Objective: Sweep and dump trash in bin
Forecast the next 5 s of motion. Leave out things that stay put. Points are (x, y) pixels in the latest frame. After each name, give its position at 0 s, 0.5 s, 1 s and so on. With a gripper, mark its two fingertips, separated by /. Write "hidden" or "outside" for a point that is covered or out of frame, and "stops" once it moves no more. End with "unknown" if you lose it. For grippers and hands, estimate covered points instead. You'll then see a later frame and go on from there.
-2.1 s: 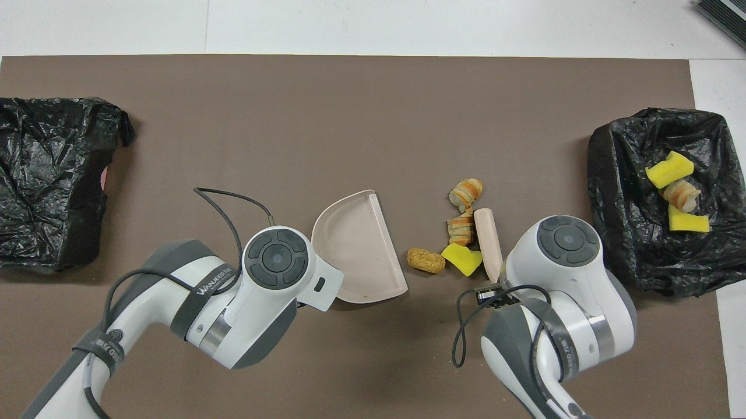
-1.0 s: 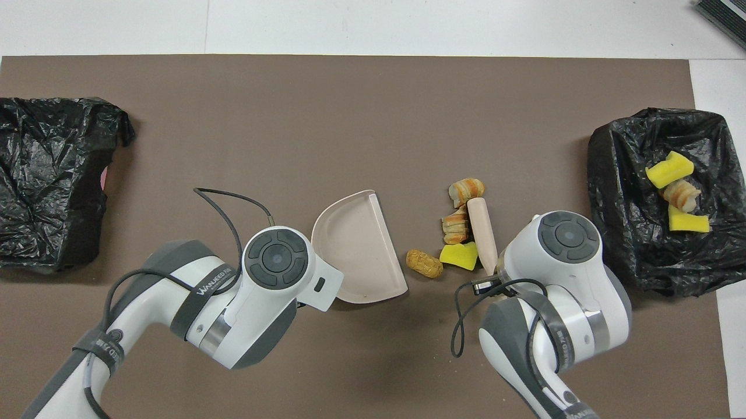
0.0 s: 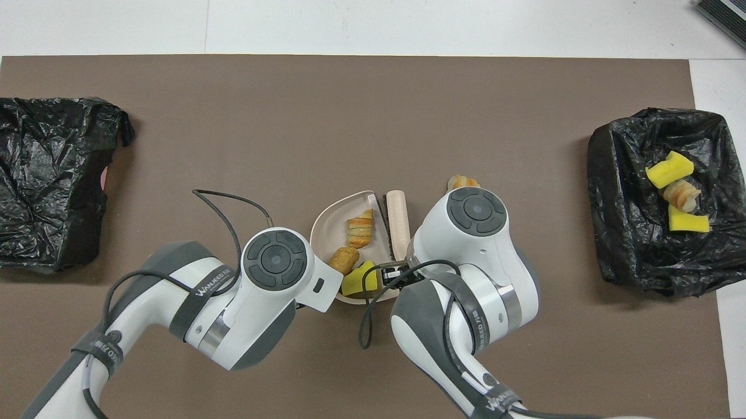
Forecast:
beige dustpan: (346, 251) (344, 251) (342, 250) (336, 244) (336, 244) (332, 242) (328, 239) (318, 231) (271, 208) (217, 183) (94, 162)
beige hand brush: (403, 260) (435, 244) (471, 226) (488, 212) (425, 239) (400, 248) (424, 244) (460, 249) (441, 264) (418, 277) (377, 314)
striped croissant: (360, 229) (358, 229) (356, 227) (347, 220) (347, 220) (319, 227) (315, 226) (306, 217) (264, 192) (216, 165) hidden
striped croissant: (464, 187) (463, 188) (462, 189) (459, 189) (389, 207) (345, 217) (341, 214) (332, 206) (293, 183) (248, 158) (116, 135)
brown oval nugget: (344, 261) (345, 263) (343, 263) (337, 256) (337, 256) (333, 257) (330, 255) (318, 248) (272, 226) (220, 202) hidden
yellow sponge piece: (360, 278) (362, 279) (361, 278) (356, 271) (356, 271) (353, 269) (351, 266) (340, 259) (295, 240) (244, 218) (111, 199)
robot's left gripper: (292, 280)/(288, 266) (290, 280)/(286, 265) (289, 280)/(284, 266) (284, 277)/(278, 263) (284, 277)/(278, 263) (283, 277)/(277, 263) (277, 274)/(271, 261) (268, 263)/(262, 250) (202, 228)/(197, 213) (77, 190)/(73, 173) outside
robot's right gripper: (415, 286)/(403, 287) (467, 263)/(454, 266) (533, 226)/(520, 229) (485, 238)/(474, 242) (426, 264)/(415, 268) (413, 270)/(402, 274) (442, 262)/(431, 266) (478, 272)/(466, 276) (461, 288)/(448, 290) (396, 333)/(384, 334) (376, 358)/(363, 359)

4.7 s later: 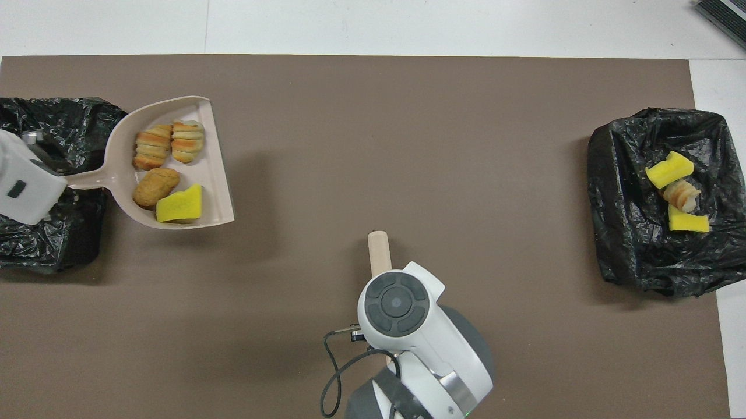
beige dustpan: (153, 166) (67, 159) (0, 156) (0, 167) (0, 172) hidden hidden hidden hidden (135, 141) (237, 145)
beige hand brush: (385, 304) (373, 318) (363, 329) stops
striped croissant: (153, 145) hidden hidden hidden hidden (28, 183) stops
striped croissant: (188, 140) (82, 132) (0, 127) hidden (27, 162) (57, 172) stops
brown oval nugget: (156, 186) hidden hidden hidden hidden (37, 244) (37, 244) (37, 244) (37, 244) (37, 244) hidden
yellow sponge piece: (179, 204) (78, 197) (0, 192) hidden (0, 210) hidden hidden hidden hidden hidden hidden
robot's left gripper: (42, 187)/(38, 170) outside outside outside outside outside outside outside outside (135, 168)/(129, 153) (246, 176)/(240, 162)
robot's right gripper: (384, 346)/(372, 347) (377, 357)/(360, 359) (401, 338)/(352, 342) (469, 278)/(416, 290) (587, 221)/(532, 236) (681, 206)/(621, 210) (717, 197)/(653, 196) stops

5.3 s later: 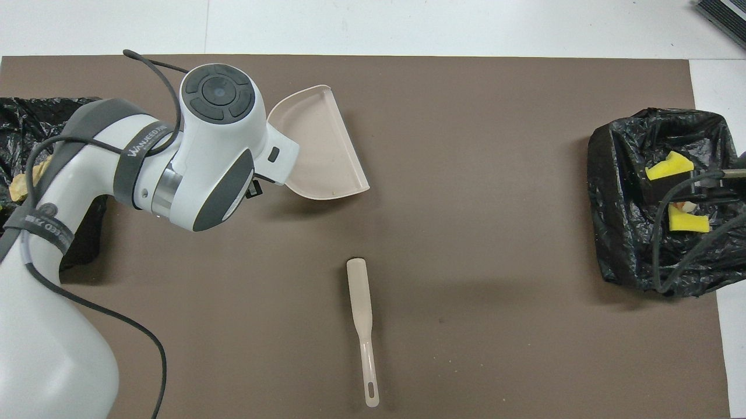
beige dustpan: (304, 148) (320, 140) (331, 122) (340, 133) (351, 141) (357, 145) (357, 149) stops
robot's left gripper: (278, 181)/(268, 169) (310, 181)/(296, 175) (333, 180)/(318, 178) (353, 188)/(339, 188) (363, 191)/(348, 191) (363, 193)/(349, 193) (364, 199)/(350, 199) (374, 199)/(343, 199) (367, 179)/(322, 180) (295, 159)/(246, 158) (184, 154)/(124, 152)

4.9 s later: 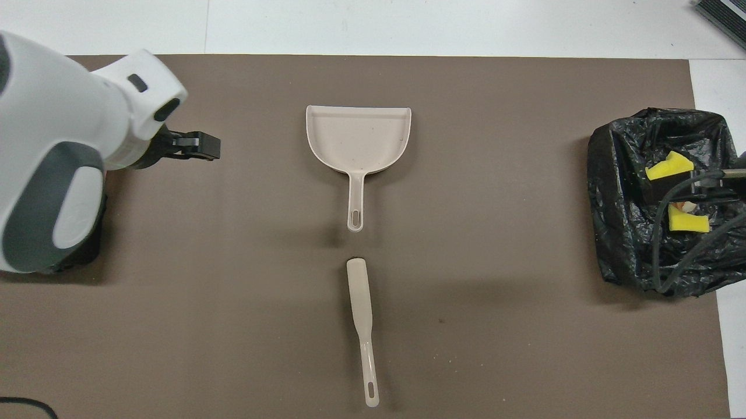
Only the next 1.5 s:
robot's left gripper: (208, 152)/(149, 151) (121, 156)/(57, 151) (79, 153)/(10, 145) (81, 178)/(13, 170)

